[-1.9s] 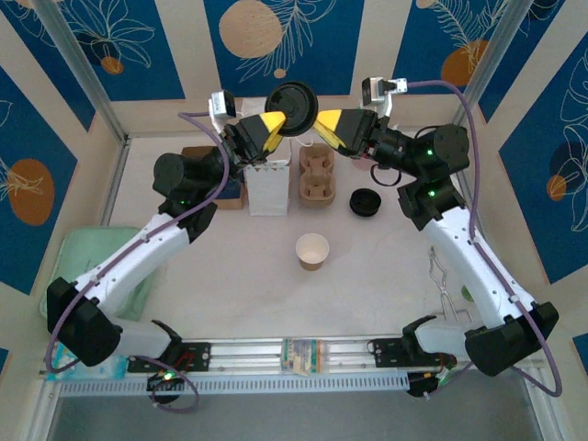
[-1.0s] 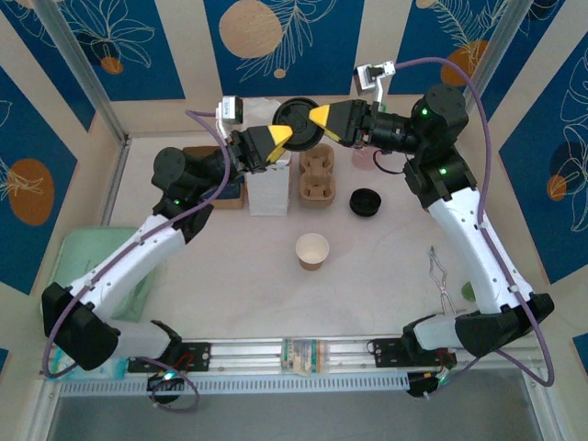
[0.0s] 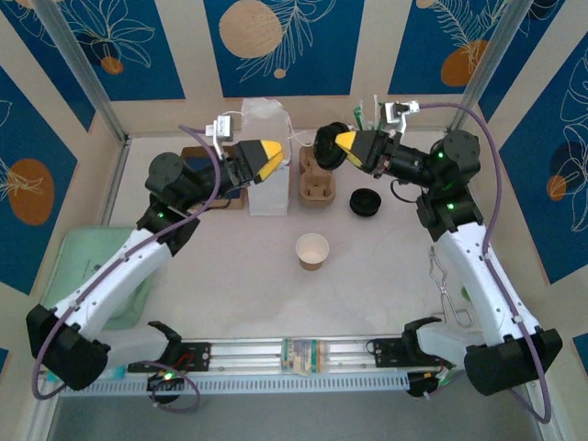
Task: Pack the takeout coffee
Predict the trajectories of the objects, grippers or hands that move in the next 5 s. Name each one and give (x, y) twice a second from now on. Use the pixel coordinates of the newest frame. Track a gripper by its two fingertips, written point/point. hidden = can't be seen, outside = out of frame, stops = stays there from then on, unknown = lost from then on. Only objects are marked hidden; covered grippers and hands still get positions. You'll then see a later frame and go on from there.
black plastic cup lid: (331, 146) (331, 201) (320, 233) (317, 239) (318, 244) (319, 246) (320, 244) (318, 240) (313, 240) (312, 244) (313, 245)
robot's left gripper: (281, 153)/(279, 146) (268, 181)/(275, 171) (267, 200)/(277, 189) (271, 225)/(283, 214) (272, 225)/(284, 213) (272, 225)/(284, 214) (271, 226)/(283, 215) (271, 227)/(283, 216) (269, 230)/(282, 219) stops
robot's right gripper: (338, 137)/(337, 139) (335, 191)/(335, 192) (324, 224)/(324, 225) (319, 229)/(319, 231) (320, 234)/(320, 235) (322, 236)/(322, 238) (322, 235)/(322, 237) (323, 229)/(323, 230) (314, 229)/(314, 230) (313, 232)/(313, 233) (313, 236)/(314, 238)

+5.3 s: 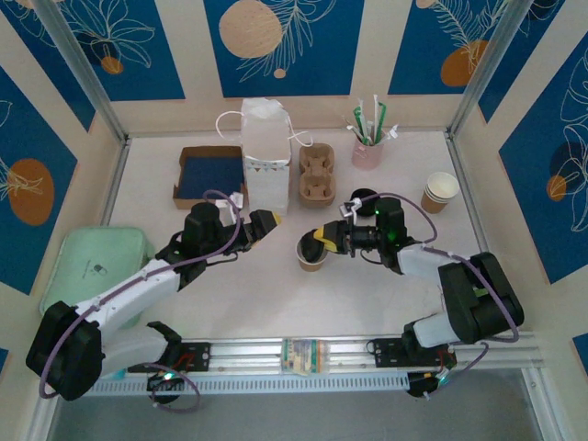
black plastic cup lid: (313, 246) (312, 247) (311, 247) (311, 248) (312, 249) (312, 248) (319, 236) (330, 216) (324, 189) (312, 181) (309, 182)
robot's left gripper: (267, 232)/(279, 220) (266, 231)/(279, 220) (263, 234)/(277, 224) (236, 238)/(252, 225) (227, 247)/(244, 233) (224, 248)/(240, 233) (224, 248)/(240, 233) (233, 242)/(248, 229) (270, 203)/(274, 192) (294, 184)/(290, 174) (296, 185)/(293, 178)
robot's right gripper: (315, 234)/(317, 238) (319, 238)/(321, 242) (311, 228)/(318, 232) (292, 247)/(307, 242) (297, 252)/(310, 243) (298, 251)/(304, 247) (298, 247)/(301, 245) (333, 209)/(335, 209) (334, 178)/(334, 179) (323, 173)/(322, 174) (320, 173)/(320, 174)

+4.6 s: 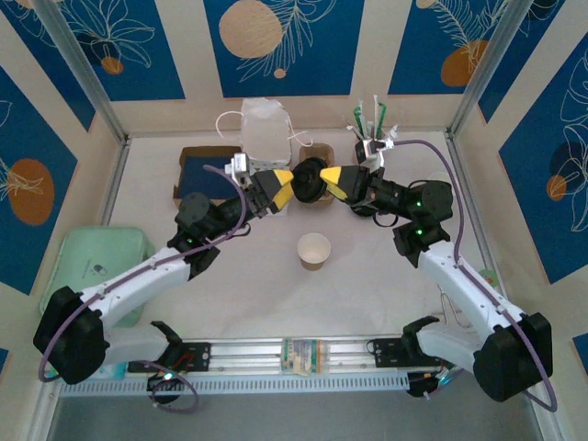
black plastic cup lid: (310, 180) (309, 182) (311, 191) (311, 198) (310, 204) (311, 212) (315, 217) (318, 226) (317, 239) (315, 243) (313, 247)
robot's left gripper: (295, 185)/(291, 175) (296, 185)/(294, 178) (296, 188)/(296, 183) (297, 193)/(298, 189) (297, 198)/(299, 193) (296, 204)/(299, 198) (293, 211)/(300, 202) (280, 215)/(292, 206) (270, 229)/(284, 220) stops
robot's right gripper: (323, 172)/(322, 172) (320, 174)/(320, 174) (323, 185)/(323, 186) (325, 195)/(325, 196) (326, 203)/(326, 204) (328, 213)/(329, 213) (334, 219)/(334, 220) (337, 225)/(337, 225) (333, 238)/(333, 238) (331, 243)/(331, 243) (329, 247)/(329, 248)

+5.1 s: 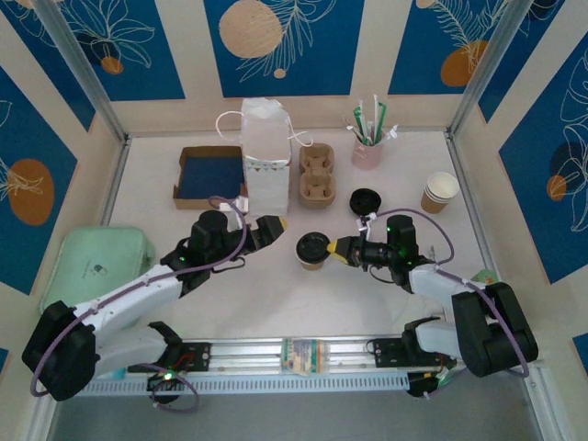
robot's left gripper: (269, 232)/(284, 223) (268, 233)/(284, 225) (267, 240)/(285, 232) (272, 244)/(294, 238) (278, 249)/(301, 246) (281, 251)/(302, 248) (284, 249)/(301, 248) (286, 249)/(303, 247) stops
robot's right gripper: (329, 248)/(330, 249) (329, 250)/(331, 252) (327, 251)/(329, 254) (328, 253)/(332, 257) (328, 237)/(335, 242) (319, 242)/(330, 244) (318, 243)/(329, 245) (318, 242)/(327, 245) (317, 239)/(325, 242) stops

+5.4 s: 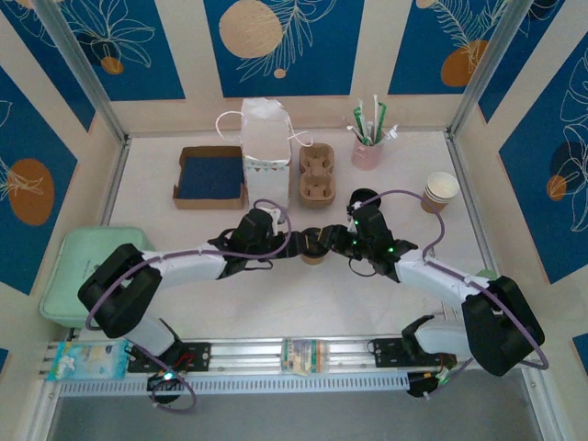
robot's left gripper: (292, 245)/(306, 243) (293, 238)/(308, 237) (289, 235)/(310, 233) (285, 217)/(309, 214) (251, 227)/(276, 221) (244, 235)/(269, 228) stops
robot's right gripper: (323, 237)/(332, 241) (326, 237)/(339, 242) (328, 242)/(348, 247) (323, 229)/(355, 235) (310, 235)/(344, 236) (310, 239)/(342, 239) (307, 238)/(336, 238) (306, 239)/(337, 240) (308, 237)/(339, 238) (306, 238)/(336, 238) (309, 241)/(335, 241)

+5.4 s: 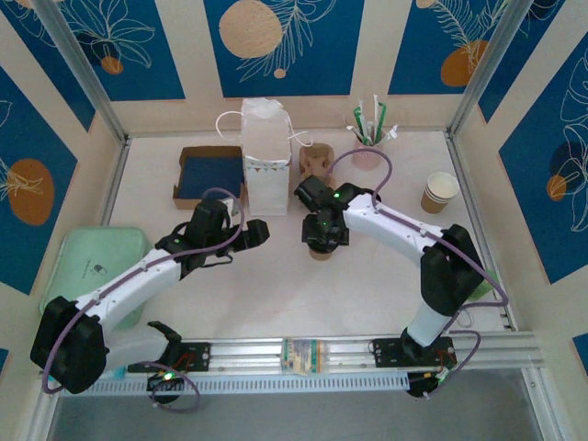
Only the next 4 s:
black plastic cup lid: (322, 239) (369, 231) (410, 226) (420, 229) (422, 229) (422, 229) hidden hidden hidden
brown paper cup: (321, 243) (368, 236) (408, 232) (418, 234) (419, 234) (419, 234) hidden hidden hidden
robot's left gripper: (241, 237)/(265, 230) (239, 239)/(263, 232) (239, 239)/(262, 232) (238, 239)/(261, 232) (237, 237)/(261, 230) (233, 236)/(257, 229) (231, 240)/(254, 231) stops
robot's right gripper: (314, 237)/(338, 238) (357, 223)/(378, 230) (410, 221)/(431, 235) (413, 220)/(444, 238) (386, 188)/(416, 201) (334, 184)/(348, 189) (330, 181)/(342, 186) (329, 185)/(340, 189) (330, 184)/(337, 187)

